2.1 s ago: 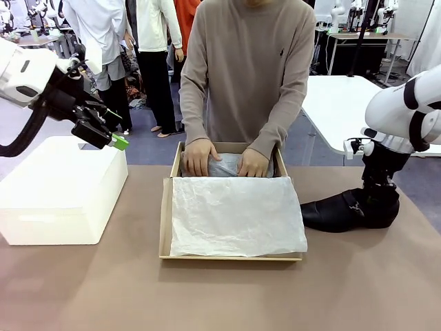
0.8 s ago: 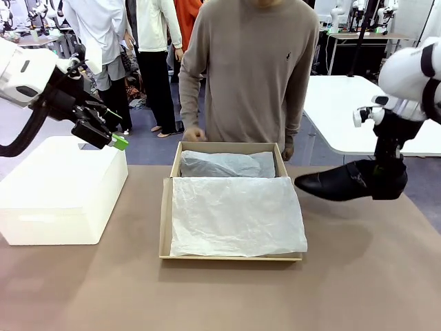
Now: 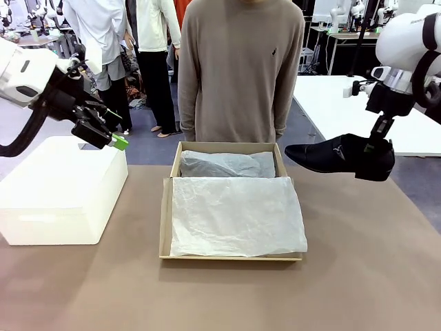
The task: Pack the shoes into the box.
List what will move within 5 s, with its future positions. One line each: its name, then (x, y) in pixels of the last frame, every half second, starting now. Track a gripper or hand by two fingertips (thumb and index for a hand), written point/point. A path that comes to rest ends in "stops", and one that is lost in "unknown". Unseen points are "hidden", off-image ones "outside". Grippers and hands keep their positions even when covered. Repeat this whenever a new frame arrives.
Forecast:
black leather shoe: (342, 157) (344, 159) (340, 143) (325, 135) (328, 136) (322, 132) (301, 134) (288, 135) (289, 135) (278, 140) (260, 143)
robot's right gripper: (367, 155)/(366, 156) (368, 158)/(368, 158) (365, 143)/(364, 143) (348, 137)/(346, 137) (349, 138)/(347, 138) (341, 135)/(339, 135) (316, 129)/(314, 128) (299, 141)/(297, 141) (302, 141)/(300, 141) (285, 146)/(284, 145) (260, 155)/(259, 154)

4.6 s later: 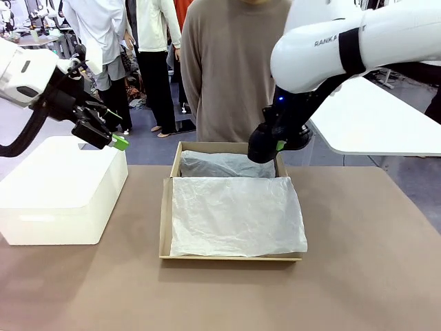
black leather shoe: (276, 141) (256, 144) (249, 146) (249, 148) (249, 150) (234, 152) (234, 154) (230, 158) (230, 162) (229, 168) (228, 176)
robot's right gripper: (281, 147)/(280, 146) (254, 155)/(253, 154) (249, 155)/(248, 154) (249, 155)/(248, 154) (242, 157)/(241, 156) (221, 160)/(220, 159) (216, 160)/(216, 159) (210, 165)/(210, 163) (211, 167)/(211, 166) (210, 170)/(210, 169) (206, 171)/(206, 161)

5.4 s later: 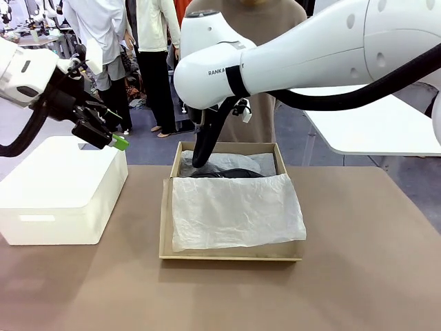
white tissue paper: (236, 212) (236, 212) (236, 212) (236, 212) (236, 212) (232, 208) (232, 199) (233, 189) (234, 179) (232, 167) (229, 162)
hand on the left: outside outside outside outside (209, 131)/(211, 136) (220, 133)/(217, 139) (218, 140)/(214, 147) (215, 147)/(211, 154) (211, 154)/(207, 162) (209, 146)/(207, 152) (210, 141)/(205, 148)
hand on the right: outside outside outside (260, 117)/(261, 125) (239, 159)/(238, 167) (240, 172)/(238, 180) (241, 172)/(238, 180) (241, 172)/(238, 180) (241, 172)/(238, 180) (245, 158)/(246, 166) (243, 141)/(247, 156)
robot's right gripper: (204, 161)/(204, 144) (204, 161)/(204, 141) (205, 156)/(202, 137) (255, 136)/(228, 127) (294, 128)/(256, 127) (295, 129)/(257, 128) (294, 115)/(257, 115) (317, 110)/(297, 110) (338, 120)/(334, 124) (339, 124)/(338, 124) (337, 124)/(337, 124)

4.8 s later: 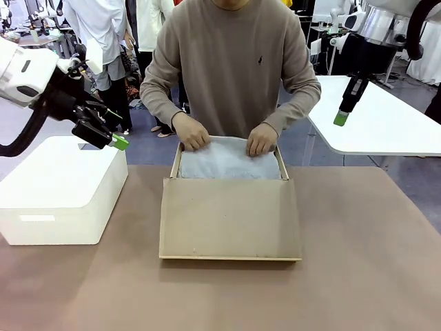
hand on the left: (209, 139)/(207, 144) (212, 143)/(201, 154) (225, 150)/(220, 154) (225, 119)/(222, 126) (224, 103)/(221, 110) (215, 140)/(209, 146) outside outside outside outside outside
hand on the right: (248, 148)/(252, 156) (235, 130)/(240, 156) (225, 126)/(229, 153) (250, 105)/(255, 125) (273, 100)/(278, 113) (286, 162)/(289, 167) outside outside outside outside outside
robot's right gripper: (339, 125)/(339, 125) (338, 122)/(338, 122) (351, 134)/(351, 134) (354, 144)/(354, 144) (352, 142)/(352, 142) (347, 150)/(347, 150) (339, 172)/(339, 172) (331, 187)/(331, 187) (331, 187)/(331, 187) (321, 193)/(322, 193) (312, 206)/(312, 206)

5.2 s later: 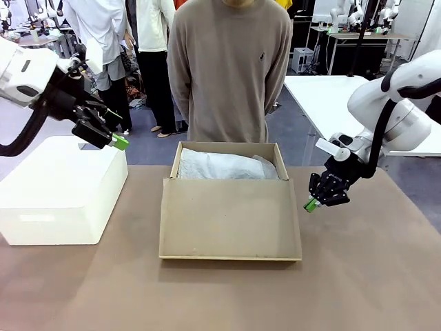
cardboard shoebox lid: (230, 219) (230, 219) (230, 219) (230, 219) (230, 219) (230, 216) (231, 189) (231, 167) (229, 161) stops
robot's right gripper: (308, 210)/(308, 211) (301, 210)/(301, 210) (297, 213)/(297, 213) (293, 217)/(293, 217) (291, 220)/(291, 220) (290, 216)/(290, 216) (288, 199)/(288, 199) (287, 180)/(288, 180) (286, 161)/(286, 161) (278, 158)/(278, 158) (276, 157)/(276, 157)

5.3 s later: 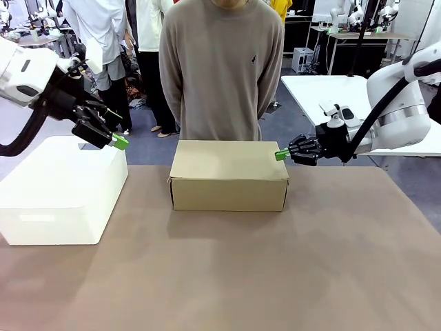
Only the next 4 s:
robot's left gripper: (126, 145)/(121, 122) (126, 145)/(121, 122) (126, 145)/(121, 122) (126, 144)/(122, 122) (144, 125)/(138, 116) (152, 128)/(152, 128) (162, 134)/(162, 134) (163, 134)/(163, 134) (165, 136)/(165, 136)
robot's right gripper: (276, 157)/(276, 157) (281, 149)/(281, 149) (307, 139)/(307, 140) (322, 142)/(326, 147) (337, 149)/(348, 159) (348, 150)/(358, 165) (350, 146)/(353, 163) (350, 148)/(353, 165) (352, 145)/(353, 160)

